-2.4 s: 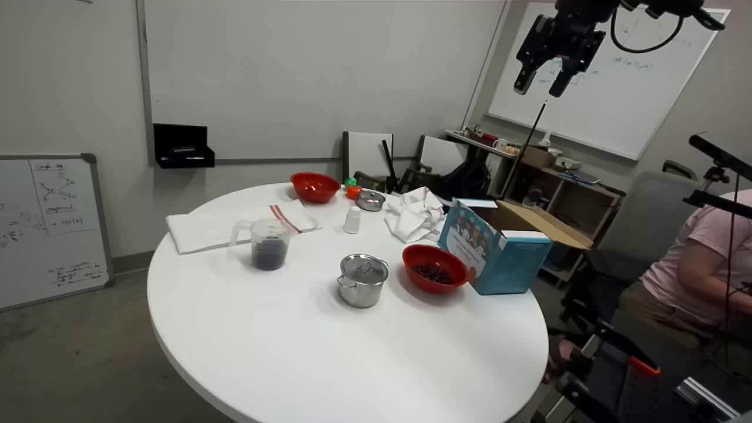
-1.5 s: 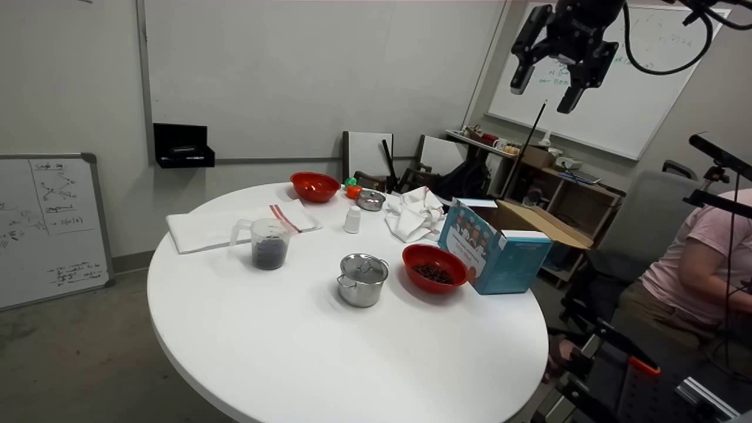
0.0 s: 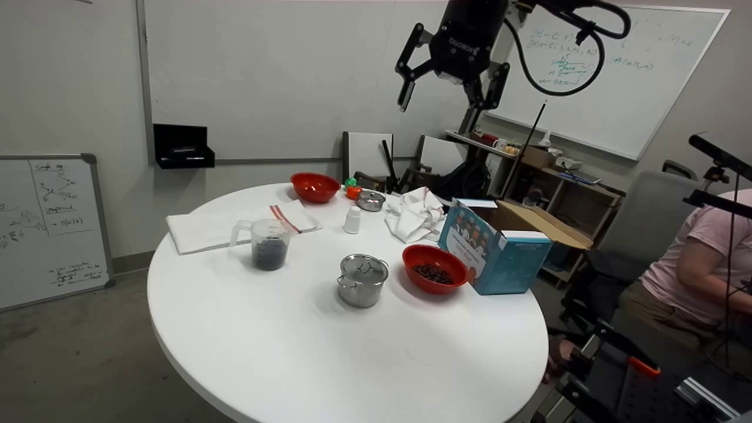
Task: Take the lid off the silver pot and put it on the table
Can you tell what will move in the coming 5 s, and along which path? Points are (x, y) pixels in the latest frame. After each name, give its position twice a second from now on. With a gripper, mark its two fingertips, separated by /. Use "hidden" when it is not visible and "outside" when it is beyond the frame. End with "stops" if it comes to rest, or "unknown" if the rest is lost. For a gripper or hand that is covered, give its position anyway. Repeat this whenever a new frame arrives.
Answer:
gripper: (460, 134)/(405, 112) (449, 142)/(393, 121) (436, 193)/(385, 166) (420, 229)/(381, 199) (418, 223)/(379, 197) (399, 217)/(361, 196) (394, 239)/(361, 221) (387, 246)/(360, 227) (381, 261)/(353, 241) (384, 263)/(358, 244) (386, 270)/(363, 250)

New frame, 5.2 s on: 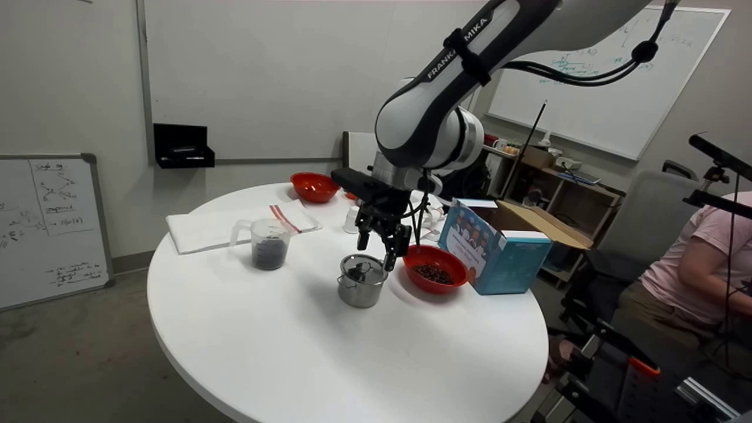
silver pot lid: (364, 268) (364, 268) (364, 268) (367, 271) (369, 274) (366, 261) (389, 197) (393, 158) (352, 169) (354, 172) (367, 168)
gripper: (385, 272)/(361, 251) (381, 267)/(360, 248) (377, 267)/(365, 257) (382, 274)/(365, 260) (374, 271)/(372, 269) (369, 259)/(369, 259) (396, 188)/(396, 188) (397, 153)/(396, 152) (348, 166)/(347, 166) (349, 168)/(348, 168) (371, 164)/(371, 164)

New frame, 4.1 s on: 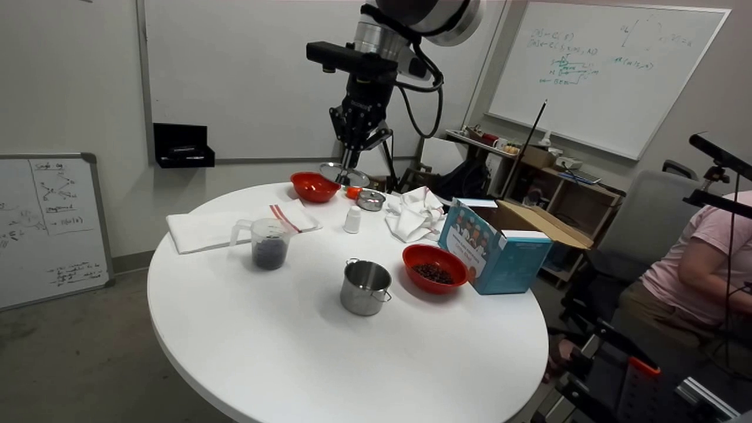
silver pot lid: (344, 175) (357, 171) (363, 171) (350, 187) (345, 211) (348, 224) (348, 233) (349, 244) stops
gripper: (347, 169)/(347, 169) (353, 169)/(352, 169) (373, 163)/(372, 163) (352, 185)/(352, 185) (349, 208)/(348, 207) (351, 226)/(351, 226) (352, 234)/(352, 234) (354, 247)/(353, 247) (356, 249)/(347, 240) (373, 231)/(355, 218) (396, 218)/(372, 207)

